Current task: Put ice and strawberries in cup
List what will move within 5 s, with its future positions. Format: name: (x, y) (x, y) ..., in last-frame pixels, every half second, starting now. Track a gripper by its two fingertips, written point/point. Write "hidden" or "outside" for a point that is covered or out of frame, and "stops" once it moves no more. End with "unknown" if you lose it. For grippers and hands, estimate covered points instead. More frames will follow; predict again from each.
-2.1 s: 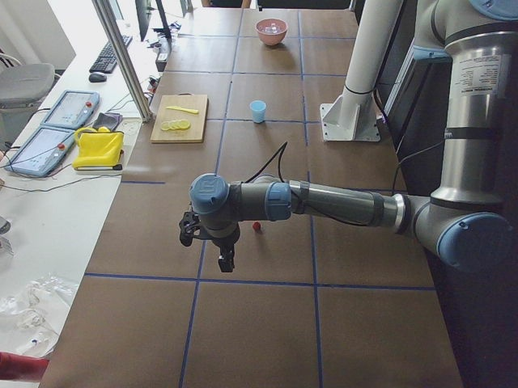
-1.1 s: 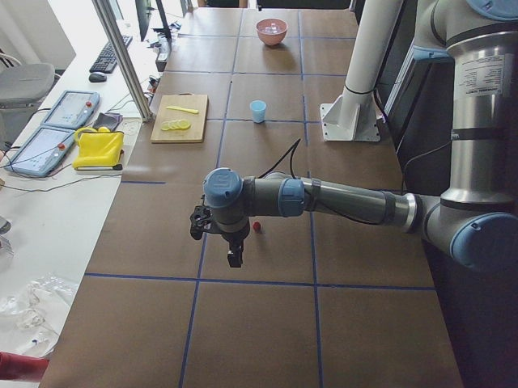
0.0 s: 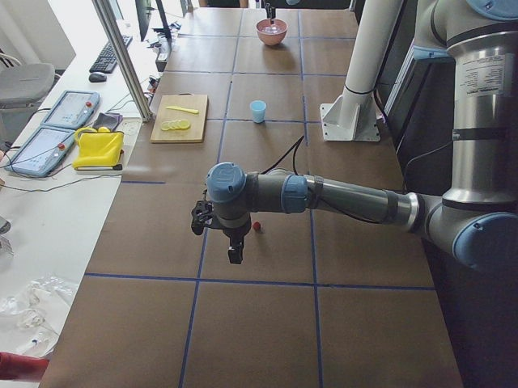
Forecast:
clear ice cube: (274, 29) (274, 29) (274, 29) (274, 29) (274, 29) (274, 29) (273, 29) (266, 28) (259, 27) (255, 38) (254, 68)
right gripper: (271, 23)/(274, 22) (272, 25)/(274, 23) (273, 26)/(275, 24) (274, 27)/(276, 25) (274, 27)/(276, 25) (274, 27)/(275, 25) (272, 27)/(274, 25) (265, 27)/(267, 25) (258, 27)/(259, 25) (254, 39)/(255, 37) (254, 69)/(255, 66)

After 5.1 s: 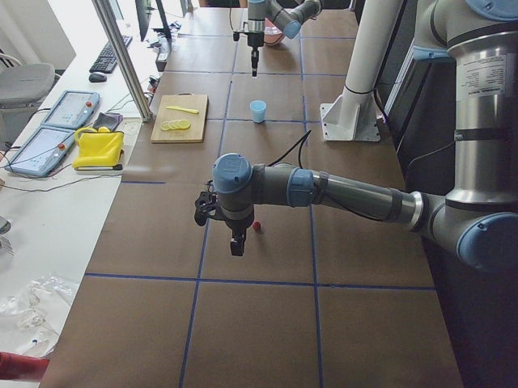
clear ice cube: (254, 76) (255, 87) (257, 97) hidden hidden hidden hidden hidden hidden hidden hidden
right gripper: (254, 77)/(255, 74) (255, 87)/(256, 85) (257, 98)/(258, 96) (254, 86)/(256, 83) (249, 53)/(253, 50) (257, 33)/(260, 30) (265, 23)/(267, 20) (270, 25)/(271, 23) (270, 27)/(272, 25) stops

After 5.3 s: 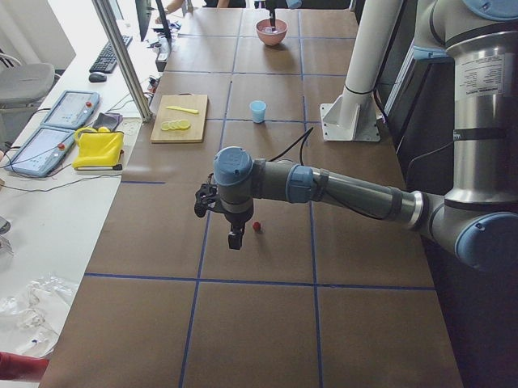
clear ice cube: (273, 31) (270, 29) (268, 26) (264, 44) (260, 68) (257, 91) (257, 97) (257, 100) hidden hidden hidden
right gripper: (273, 31)/(274, 28) (270, 29)/(271, 26) (268, 26)/(268, 25) (264, 44)/(265, 43) (259, 68)/(262, 67) (255, 91)/(258, 91) (255, 97)/(259, 95) (254, 95)/(259, 93) (253, 80)/(257, 77) (252, 65)/(256, 61) (258, 51)/(262, 48)

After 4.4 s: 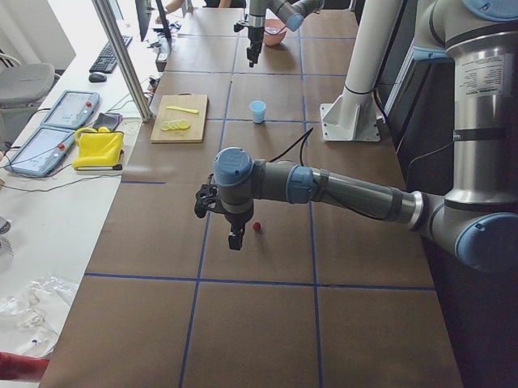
clear ice cube: (270, 30) (270, 30) (270, 30) (270, 30) (270, 30) (270, 30) (270, 30) (270, 30) (264, 26) (256, 35) (254, 64)
right gripper: (251, 67)/(256, 63) (257, 53)/(261, 50) (263, 39)/(266, 36) (269, 25)/(272, 23) (269, 26)/(272, 24) (269, 28)/(271, 26) (269, 29)/(271, 27) (269, 30)/(271, 28) (264, 26)/(266, 25) (255, 35)/(258, 34) (253, 64)/(256, 63)

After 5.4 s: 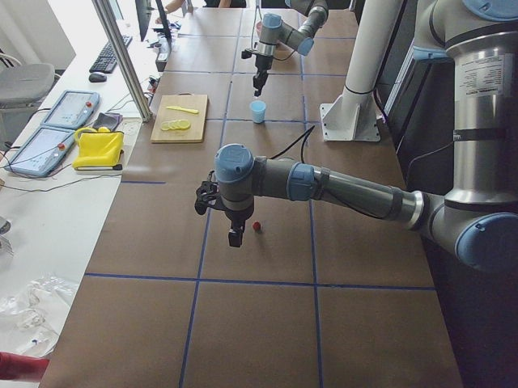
left gripper: (235, 247)/(236, 241) (236, 243)/(237, 237) (237, 239)/(238, 233) (238, 235)/(240, 229) (246, 236)/(247, 231) (250, 233)/(252, 228) (254, 228)/(255, 224) (254, 188)/(256, 184) (255, 143)/(256, 140) (255, 104)/(255, 101) (251, 107)/(253, 105)
right gripper: (255, 96)/(259, 95) (252, 85)/(258, 84) (249, 74)/(256, 73) (245, 64)/(255, 61) (247, 33)/(254, 31) (247, 27)/(254, 25) (248, 27)/(254, 24) (246, 26)/(253, 23) (245, 24)/(251, 21) stops

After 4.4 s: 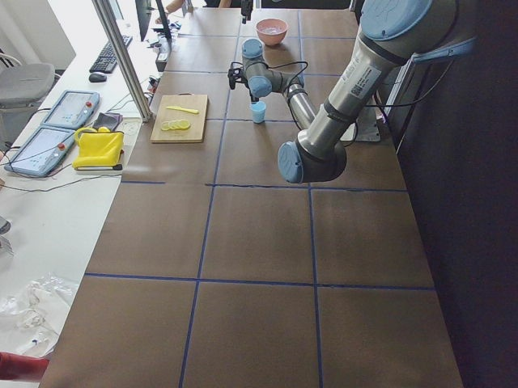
left gripper: (255, 103)/(256, 101) (252, 107)/(253, 104) (249, 110)/(250, 107) (240, 122)/(242, 118) (215, 161)/(217, 157) (198, 220)/(203, 216) (187, 269)/(193, 265) (202, 271)/(207, 267) (210, 275)/(215, 270) (216, 279)/(221, 274) (221, 281)/(226, 276)

